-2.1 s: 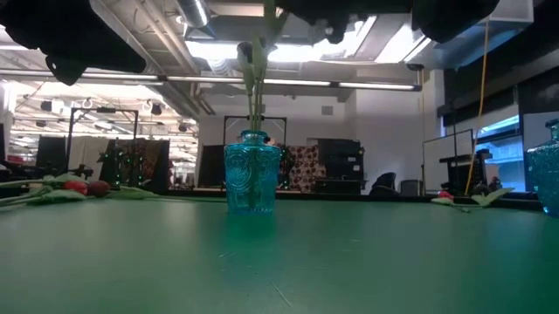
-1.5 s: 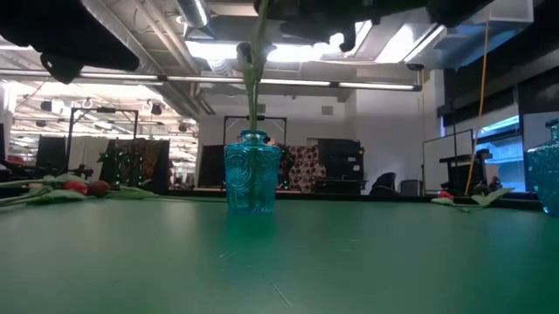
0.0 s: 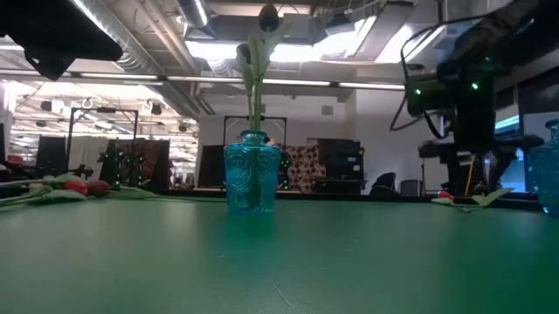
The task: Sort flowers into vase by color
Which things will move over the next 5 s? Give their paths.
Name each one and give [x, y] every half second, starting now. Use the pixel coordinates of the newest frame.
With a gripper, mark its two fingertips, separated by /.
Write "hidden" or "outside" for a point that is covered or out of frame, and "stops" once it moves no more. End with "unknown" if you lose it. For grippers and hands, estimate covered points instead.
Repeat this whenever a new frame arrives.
dark purple tulip: [481, 201] [481, 201] [454, 189] hidden hidden hidden hidden [218, 26] [221, 23] [224, 19] [225, 18]
robot's left gripper: [120, 56]/[119, 56] [116, 52]/[116, 51] [123, 47]/[122, 46] [132, 43]/[132, 42] [134, 41]/[134, 40] [137, 35]/[137, 35] [140, 34]/[140, 33] [175, 69]/[175, 69] [183, 37]/[184, 28] [196, 10]/[198, 3] outside
robot's right gripper: [460, 192]/[488, 192] [471, 208]/[483, 210] [461, 199]/[462, 199] [387, 112]/[387, 112] outside outside outside [218, 30]/[218, 30] [220, 34]/[220, 34] [220, 18]/[220, 19] [223, 10]/[223, 10]

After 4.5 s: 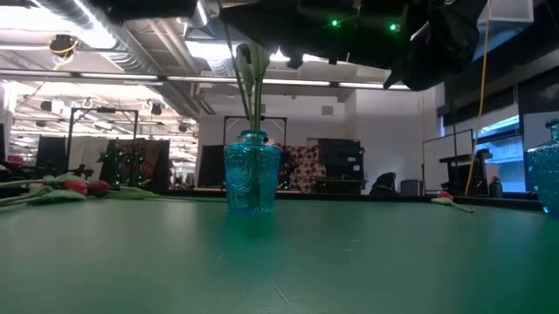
dark purple tulip: [224, 19] [225, 18] [226, 17] [230, 10] [227, 13] [231, 22] [239, 53] [233, 68] [230, 73] [228, 75] [227, 77]
robot's left gripper: [196, 10]/[198, 3] outside outside outside outside [235, 11]/[235, 11] [245, 43]/[245, 43] [239, 68]/[243, 60] [211, 65]/[216, 52] [137, 67]/[134, 53] [109, 38]/[93, 19]
robot's right gripper: [220, 18]/[220, 19] [223, 10]/[223, 10] [222, 12]/[222, 12] [224, 22]/[232, 30] outside outside outside outside outside outside [398, 91]/[415, 90]

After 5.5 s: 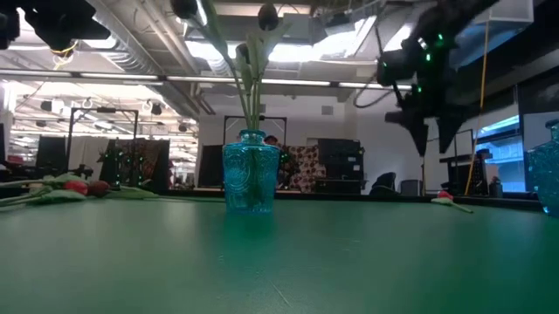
red tulip: [448, 201] [448, 201] [448, 201] [444, 201] [412, 102] [452, 50] [491, 31] [501, 30] [494, 40] [493, 59] [515, 63]
robot's left gripper: [108, 35]/[92, 15] [108, 36]/[93, 18] [108, 39]/[93, 20] [112, 32]/[98, 12] [113, 24]/[99, 1] [121, 13]/outside [126, 3]/outside outside outside outside outside
robot's right gripper: [421, 156]/[441, 153] [435, 189]/[458, 189] [445, 208]/[458, 209] [444, 207]/[445, 207] [411, 117]/[412, 117] [439, 38]/[439, 39] [477, 15]/[477, 15] [497, 38]/[497, 39] [494, 50]/[494, 51] [513, 78]/[513, 79] [524, 90]/[522, 96]

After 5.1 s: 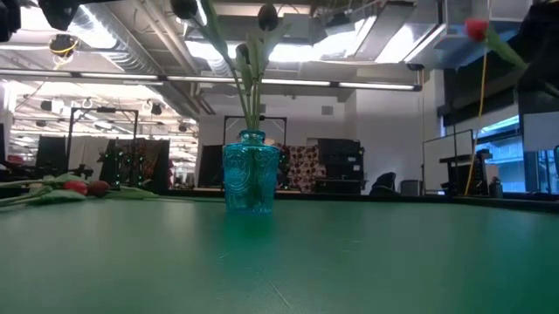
red tulip: [520, 63] [517, 59] [518, 54] [534, 43] [544, 35] [546, 30] [551, 23] [554, 19] stops
robot's left gripper: outside outside outside outside outside outside outside outside outside [131, 66]/[129, 52] [88, 138]/[104, 134]
robot's right gripper: [524, 87]/[521, 96] [518, 66]/[514, 81] [524, 61]/[522, 63] [552, 72]/[549, 82] [550, 62]/[544, 83] outside outside outside [502, 8]/[503, 25] outside outside

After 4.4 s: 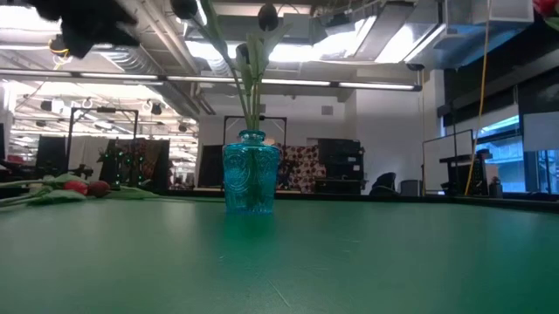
red tulip: [42, 194] [42, 194] [42, 194] [42, 195] [47, 195] [57, 195] hidden hidden hidden hidden hidden
robot's left gripper: [139, 43]/[136, 25] [88, 133]/[102, 128] [90, 162]/[110, 161] [61, 197]/[85, 197] [66, 201]/[78, 201] [119, 158]/[119, 158] [140, 3]/[140, 3] outside outside outside outside

